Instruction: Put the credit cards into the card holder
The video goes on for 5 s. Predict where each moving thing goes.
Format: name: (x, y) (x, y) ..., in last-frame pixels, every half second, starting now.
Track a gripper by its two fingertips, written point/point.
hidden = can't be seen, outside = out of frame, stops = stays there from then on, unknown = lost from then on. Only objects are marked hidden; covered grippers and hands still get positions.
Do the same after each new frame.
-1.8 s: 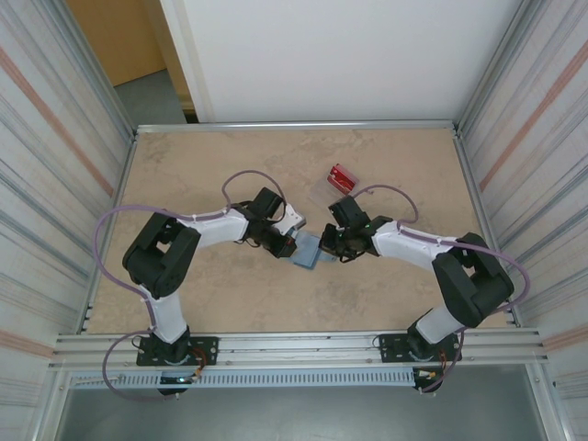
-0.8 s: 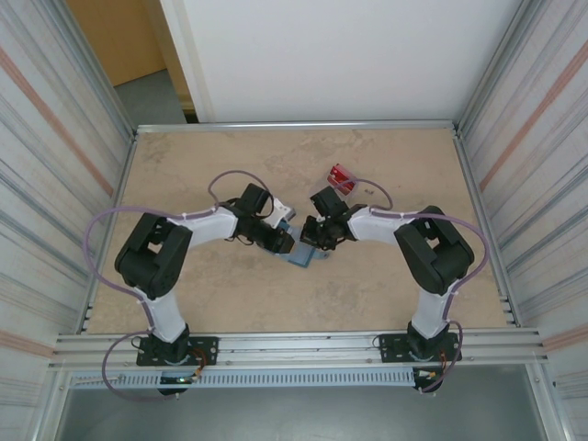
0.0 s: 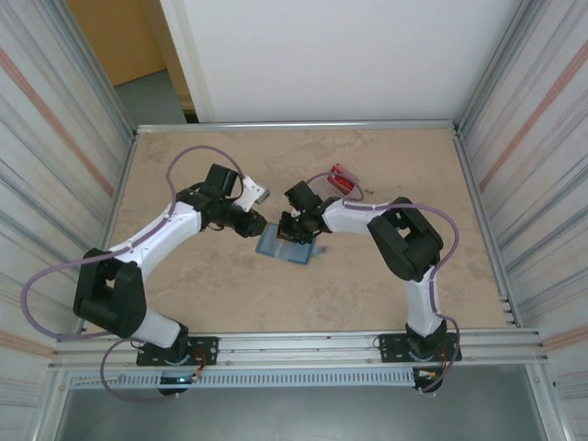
red credit card: (343, 177) (343, 177) (343, 177) hidden hidden hidden hidden (343, 177) (344, 180) (350, 190) (357, 204)
clear plastic card tray: (334, 189) (334, 189) (334, 189) (334, 189) (334, 189) (334, 189) (334, 189) (334, 189) (336, 192) (340, 201) (347, 215)
stack of red cards: (340, 181) (340, 181) (340, 181) hidden hidden hidden hidden (340, 181) (341, 183) (347, 192) (355, 206)
robot's left gripper: (261, 224)/(266, 227) (275, 245)/(277, 246) (277, 250)/(279, 251) (275, 254)/(278, 256) (264, 228)/(278, 239) (226, 211)/(250, 221) (208, 209)/(233, 215) stops
robot's right gripper: (280, 236)/(280, 236) (292, 231)/(293, 231) (307, 240)/(309, 240) (303, 249)/(305, 250) (312, 216)/(321, 218) (322, 154)/(350, 155) (325, 151)/(347, 152) (329, 157)/(346, 159) (330, 165)/(345, 167) (332, 176)/(345, 177) (343, 194)/(356, 195)

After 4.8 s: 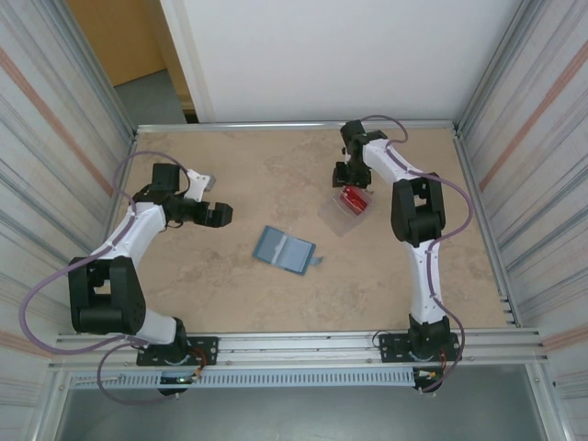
red credit card: (356, 198) (360, 212) (365, 225) (368, 235) stops
clear plastic card tray: (345, 210) (349, 222) (353, 234) (357, 244) stops
stack of red cards: (353, 201) (357, 214) (362, 227) (366, 237) stops
robot's left gripper: (206, 210)/(231, 215) (206, 208)/(231, 213) (250, 190)/(271, 210) (312, 205)/(328, 225) (329, 221)/(343, 238) (335, 230)/(345, 244) stops
robot's right gripper: (338, 186)/(352, 187) (350, 206)/(364, 208) (361, 213)/(377, 217) (371, 212)/(395, 218) (369, 233)/(392, 238) (368, 231)/(390, 235) (367, 234)/(388, 237) (370, 234)/(391, 238) (371, 232)/(392, 236) (375, 230)/(394, 233) (377, 230)/(390, 232)

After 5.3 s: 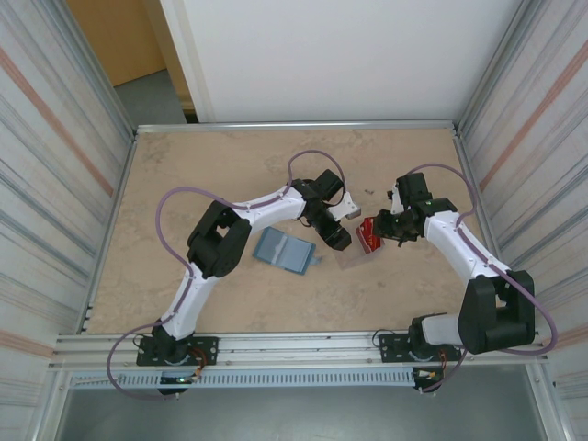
red credit card: (371, 232) (372, 230) (373, 228) (363, 225) (337, 220) (311, 215) (303, 212) (301, 210) (309, 216) (311, 239) (307, 249)
robot's left gripper: (335, 234)/(345, 246) (335, 234)/(345, 246) (335, 233)/(345, 246) (316, 213)/(330, 230) (282, 194)/(292, 207) (290, 203)/(292, 210) (294, 210)/(293, 212) (295, 212)/(295, 212) (282, 204)/(284, 206) (272, 235)/(272, 235) (265, 242)/(265, 242)
robot's right gripper: (377, 230)/(386, 232) (377, 230)/(380, 231) (377, 230)/(377, 230) (376, 212)/(376, 212) (348, 211)/(348, 211) (317, 213)/(317, 213) (311, 212)/(311, 212) (308, 210)/(309, 210) (313, 215)/(313, 215) (316, 241)/(316, 241) (311, 247)/(311, 247)

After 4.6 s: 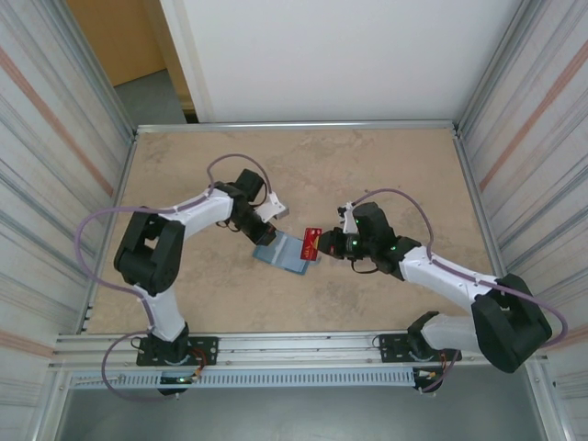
red credit card: (311, 244) (303, 248) (287, 247) (289, 248) (287, 251) (284, 252) (283, 253) (282, 252) (281, 251) stops
robot's left gripper: (272, 241)/(272, 241) (262, 245)/(262, 245) (257, 241)/(257, 241) stops
robot's right gripper: (315, 243)/(315, 243) (307, 248)/(307, 248) (289, 244)/(289, 244) (292, 246)/(292, 246) (292, 251)/(292, 251) (286, 249)/(286, 249) (287, 250)/(287, 250) (286, 250)/(286, 250) (284, 248)/(284, 248) stops

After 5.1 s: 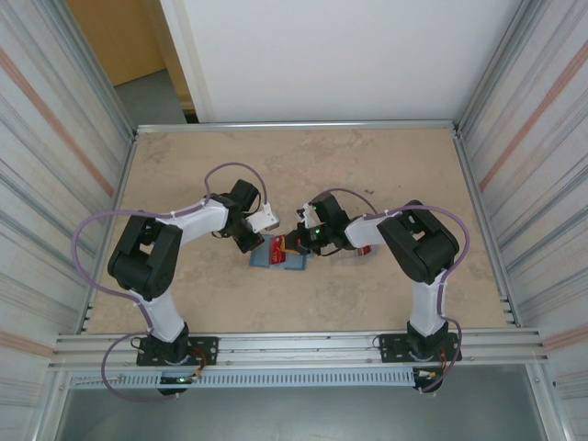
robot's left gripper: (257, 245)/(257, 245) (257, 245)/(257, 245) (256, 244)/(256, 244) (246, 236)/(247, 237) (241, 245)/(242, 245) (246, 250)/(246, 250) (251, 253)/(251, 253) stops

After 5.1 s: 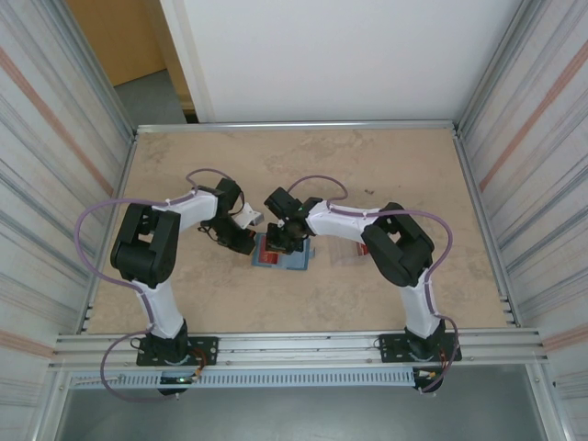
robot's left gripper: (252, 253)/(253, 254) (253, 253)/(253, 254) (253, 253)/(253, 254) (253, 254)/(253, 254) (262, 237)/(272, 246) (285, 248)/(295, 259) (286, 254)/(293, 261) (287, 256)/(287, 256) stops
robot's right gripper: (270, 250)/(275, 251) (271, 249)/(278, 250) (273, 251)/(280, 252) (271, 251)/(278, 252) (302, 247)/(303, 248) (324, 256)/(324, 256) (322, 258)/(322, 258) (312, 257)/(313, 258) (306, 257)/(309, 259) (301, 257)/(305, 258) (296, 257)/(297, 258)

